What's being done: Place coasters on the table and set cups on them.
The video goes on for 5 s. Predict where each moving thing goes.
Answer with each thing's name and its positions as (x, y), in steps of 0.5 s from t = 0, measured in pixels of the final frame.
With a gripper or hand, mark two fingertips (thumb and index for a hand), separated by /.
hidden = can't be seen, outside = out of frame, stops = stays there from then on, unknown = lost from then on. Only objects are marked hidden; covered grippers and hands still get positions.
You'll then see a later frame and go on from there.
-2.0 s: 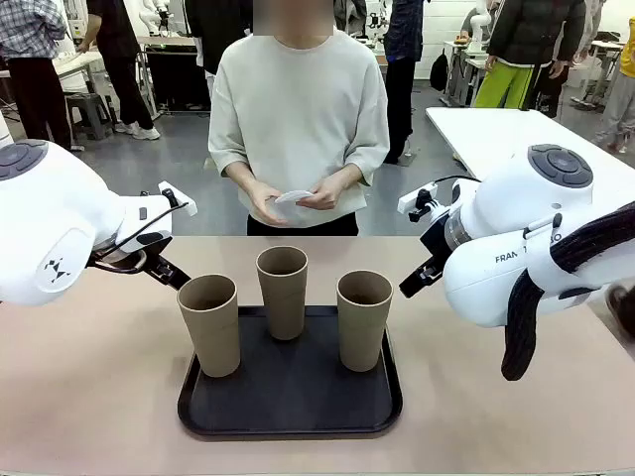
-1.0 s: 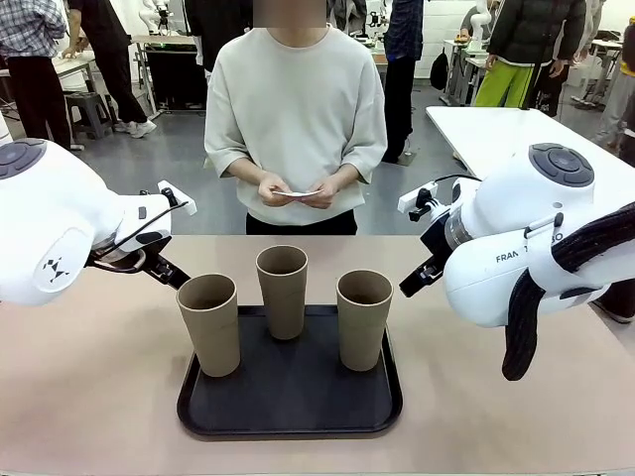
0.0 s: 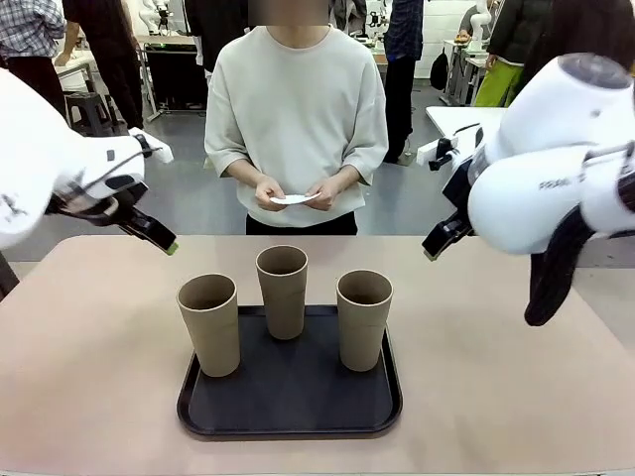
white paper coaster: (293, 199) (293, 199) (294, 200) (294, 201) (295, 201) (295, 199) (295, 195) (287, 233) (292, 260) (296, 267) (296, 267)
white paper coaster: (298, 199) (298, 199) (299, 200) (299, 201) (300, 201) (301, 201) (304, 201) (317, 194) (322, 188) (319, 189) (297, 205)
hand on the left: (283, 197)/(286, 205) (283, 197)/(286, 205) (283, 198)/(286, 206) (284, 199)/(286, 207) (284, 199)/(287, 207) (283, 197)/(285, 204) (283, 193)/(281, 199) (278, 230)/(273, 237) (278, 248)/(270, 256) (283, 245)/(267, 249) (286, 214)/(279, 222)
hand on the right: (308, 194)/(305, 203) (308, 194)/(305, 203) (309, 195)/(306, 204) (309, 196)/(307, 205) (310, 196)/(308, 205) (312, 196)/(310, 205) (317, 196)/(313, 205) (329, 190)/(323, 199) (332, 185)/(325, 193) (329, 186)/(322, 194) (309, 202)/(303, 210)
robot's left gripper: (172, 251)/(137, 232) (129, 300)/(99, 277) (119, 309)/(89, 284) (105, 259)/(96, 268) (26, 254)/(27, 292) outside outside outside stops
robot's right gripper: (467, 233)/(432, 255) (508, 266)/(468, 295) (507, 274)/(466, 303) (514, 261)/(497, 252) (591, 231)/(621, 179) (607, 274)/(625, 221) (620, 288)/(633, 235) (624, 295)/outside stops

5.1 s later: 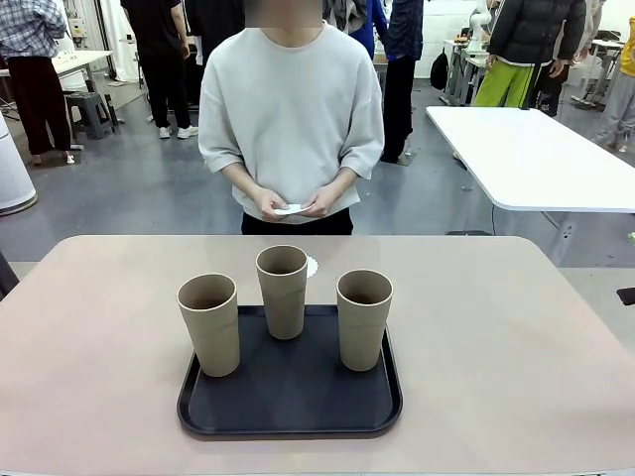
white paper coaster: (292, 209) (278, 210) (279, 209) (284, 208) (299, 209) (302, 210) (300, 210) (297, 209) (294, 208) stops
hand on the left: (286, 207)/(282, 216) (272, 209)/(268, 217) (274, 208)/(270, 216) (277, 206)/(274, 214) (290, 207)/(287, 214) (291, 208)/(288, 215) (290, 208)/(287, 215) (287, 207)/(284, 215) (284, 206)/(281, 214) stops
hand on the right: (304, 206)/(299, 213) (287, 208)/(281, 216) (289, 206)/(282, 214) (294, 205)/(287, 213) (310, 206)/(306, 214) (313, 208)/(309, 216) (312, 207)/(308, 215) (311, 206)/(307, 214) (309, 205)/(305, 212) stops
robot's left gripper: outside outside (10, 212)/outside (75, 241)/(70, 204) (87, 281)/(93, 245) (89, 278)/(96, 242) (100, 276)/(123, 244) (126, 300)/(148, 269) (131, 309)/(146, 273) (132, 306)/(146, 270) (135, 305)/(152, 270)

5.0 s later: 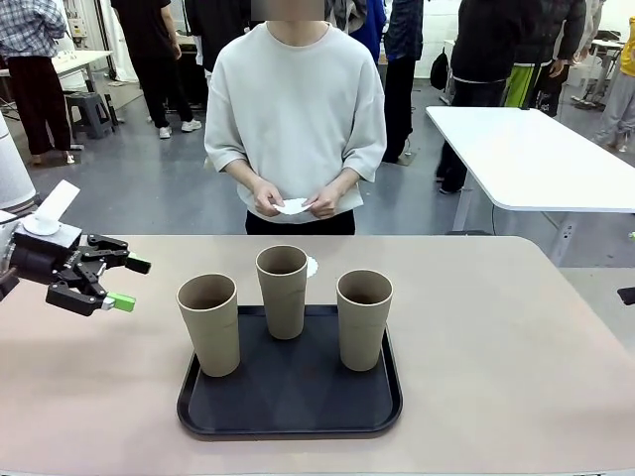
robot's left gripper: (135, 305)/(152, 270) (144, 304)/(165, 272) (150, 316)/(173, 282) (159, 323)/(184, 287) (170, 327)/(193, 292) (175, 330)/(199, 296) (182, 334)/(206, 299) (187, 336)/(212, 302) (197, 342)/(223, 308) (202, 348)/(230, 313) (215, 351)/(238, 322)

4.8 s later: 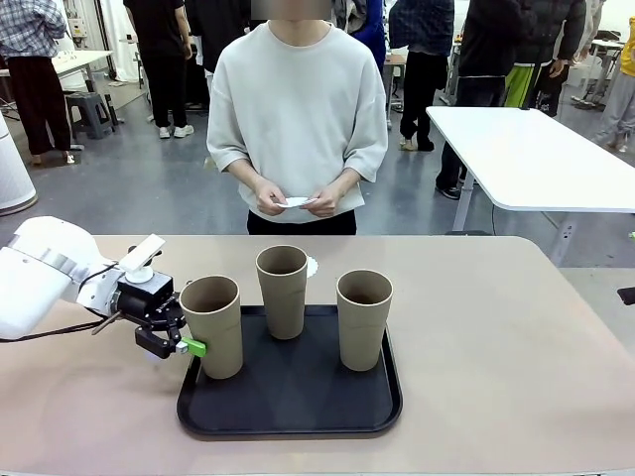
tall beige cup: (213, 327) (215, 331) (214, 315) (194, 234) (184, 191) (184, 184) (214, 157) (239, 149) (256, 155) (269, 160) (270, 164)
robot's left gripper: (207, 351)/(236, 316) (231, 342)/(235, 336) (215, 345)/(240, 315) (195, 242)/(218, 217) (186, 203)/(211, 182) (186, 202)/(211, 181) (210, 150)/(234, 137) (255, 160)/(271, 147) (275, 166)/(286, 152) (275, 167)/(286, 153) (276, 173)/(287, 159)

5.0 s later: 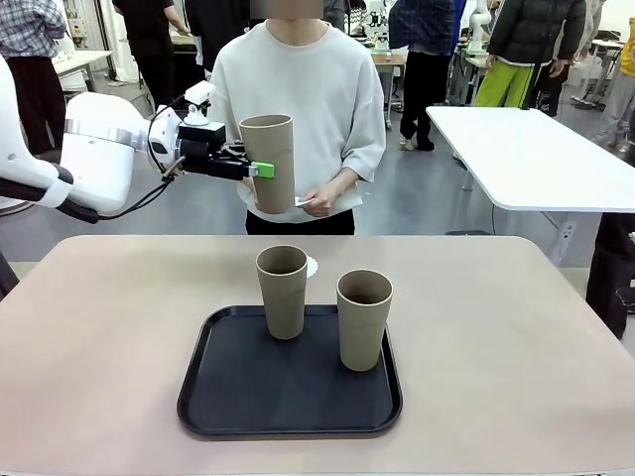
tall beige cup: (270, 164) (285, 175) (287, 189) (289, 199) (289, 200) (289, 201) (289, 205) (291, 213) (292, 221) (293, 226) (293, 231)
robot's left gripper: (276, 173)/(287, 159) (291, 183)/(300, 170) (295, 199)/(302, 186) (295, 209)/(301, 196) (295, 209)/(301, 196) (295, 209)/(301, 196) (295, 209)/(301, 196) (299, 223)/(305, 208) (300, 231)/(307, 215) (299, 237)/(306, 222) (299, 242)/(306, 227)

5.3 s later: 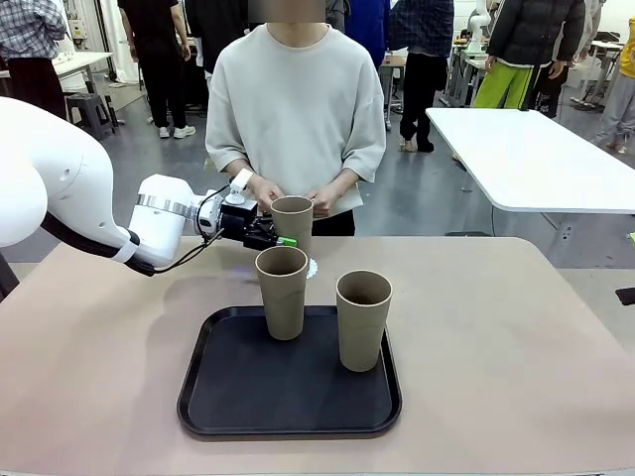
robot's left gripper: (298, 245)/(306, 229) (298, 245)/(306, 229) (298, 248)/(306, 231) (298, 248)/(306, 231) (296, 249)/(305, 230) (294, 251)/(305, 232) (292, 251)/(302, 232) (292, 251)/(301, 232) (291, 250)/(300, 233) (286, 252)/(295, 234) (284, 252)/(293, 235)

